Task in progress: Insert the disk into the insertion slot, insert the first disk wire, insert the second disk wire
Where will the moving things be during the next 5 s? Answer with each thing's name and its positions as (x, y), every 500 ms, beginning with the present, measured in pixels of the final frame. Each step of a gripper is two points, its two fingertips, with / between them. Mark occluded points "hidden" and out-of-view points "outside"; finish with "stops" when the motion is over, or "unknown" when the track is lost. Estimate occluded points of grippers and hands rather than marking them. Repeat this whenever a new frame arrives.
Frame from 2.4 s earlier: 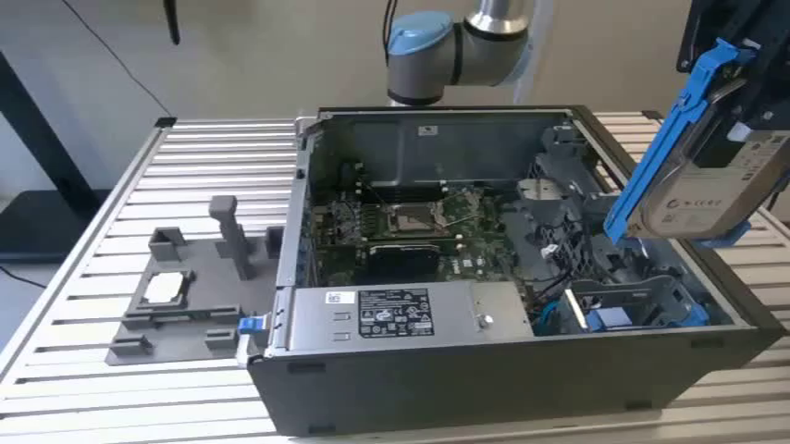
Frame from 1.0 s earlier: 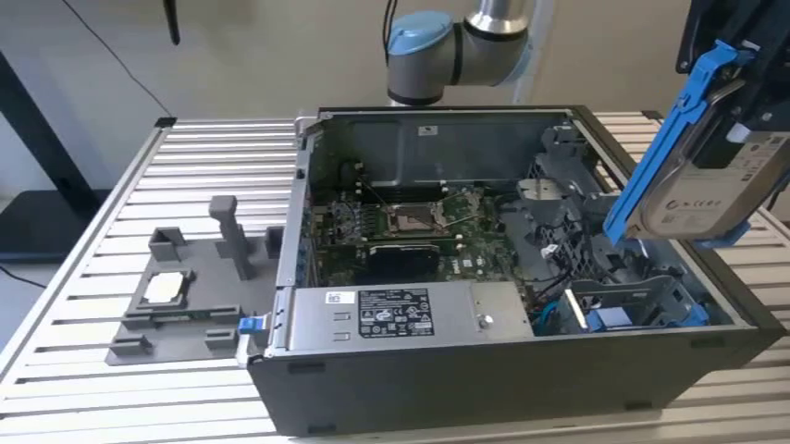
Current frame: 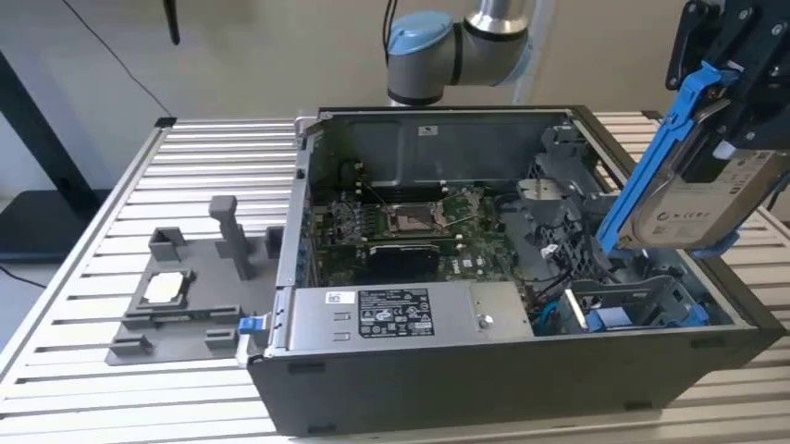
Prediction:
hard disk in blue caddy: (711, 170) (708, 175) (704, 180) (699, 187) (693, 195) (689, 201) (685, 206) (681, 212) (677, 217) (674, 221) (672, 225)
gripper: (677, 159)/(695, 177) (672, 164)/(691, 183) (669, 169)/(687, 188) (663, 177)/(681, 195) (658, 184)/(675, 202) (654, 190)/(670, 208) (650, 196)/(667, 214) (647, 201)/(663, 220) (644, 206)/(660, 224) (643, 210)/(659, 228) (641, 214)/(657, 232)

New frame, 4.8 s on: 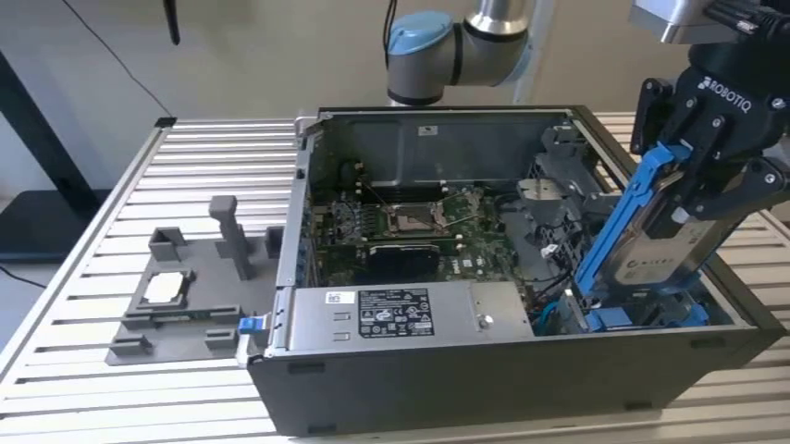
hard disk in blue caddy: (673, 223) (670, 227) (668, 231) (667, 235) (665, 239) (661, 244) (658, 250) (656, 253) (643, 274) (622, 308) (605, 334)
gripper: (642, 212)/(658, 231) (640, 216)/(656, 234) (639, 219)/(654, 238) (638, 222)/(654, 241) (636, 226)/(652, 245) (632, 233)/(648, 252) (628, 240)/(643, 258) (627, 241)/(642, 260) (627, 241)/(642, 260) (624, 235)/(647, 265) (623, 235)/(647, 265)

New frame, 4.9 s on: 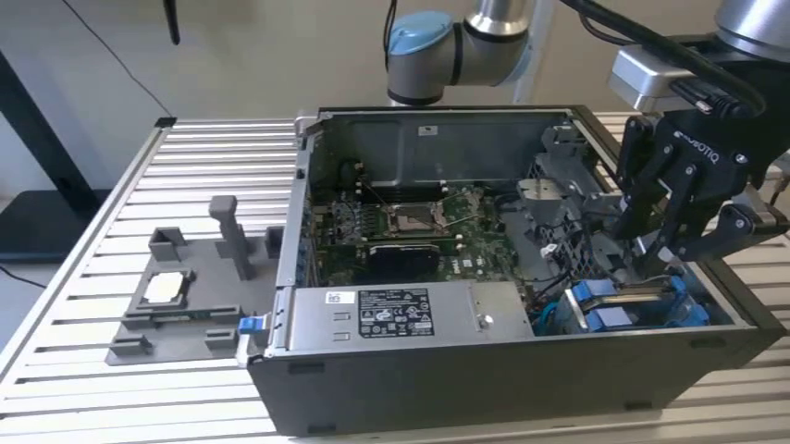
gripper: (623, 235)/(647, 265) (623, 235)/(647, 265) (624, 235)/(647, 265) (631, 234)/(655, 265) (631, 231)/(655, 261) (631, 226)/(655, 256) (631, 221)/(655, 250) (631, 217)/(655, 245) (632, 213)/(655, 241) (637, 213)/(661, 241) (639, 213)/(664, 241)

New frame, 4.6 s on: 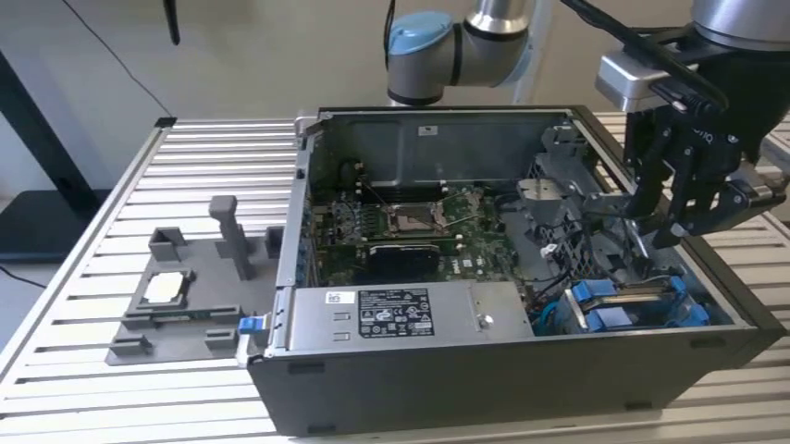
gripper: (638, 213)/(662, 241) (639, 213)/(664, 240) (641, 213)/(666, 240) (641, 213)/(667, 240) (644, 217)/(662, 236) (650, 223)/(656, 231) (650, 223)/(656, 230) (650, 223)/(656, 230) (649, 224)/(655, 231) (646, 226)/(652, 233) (646, 231)/(652, 238)

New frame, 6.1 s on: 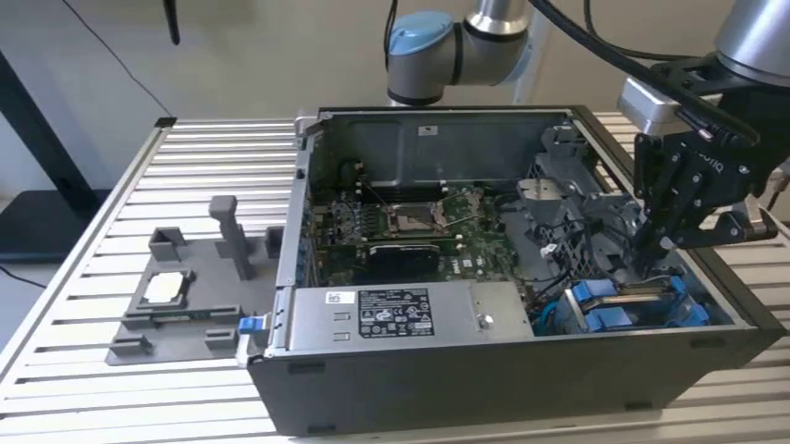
gripper: (644, 244)/(649, 251) (643, 248)/(649, 255) (646, 251)/(652, 258) (647, 254)/(653, 261) (647, 256)/(653, 264) (645, 258)/(651, 266) (646, 259)/(651, 266) (647, 259)/(653, 267) (656, 262)/(661, 269) stops

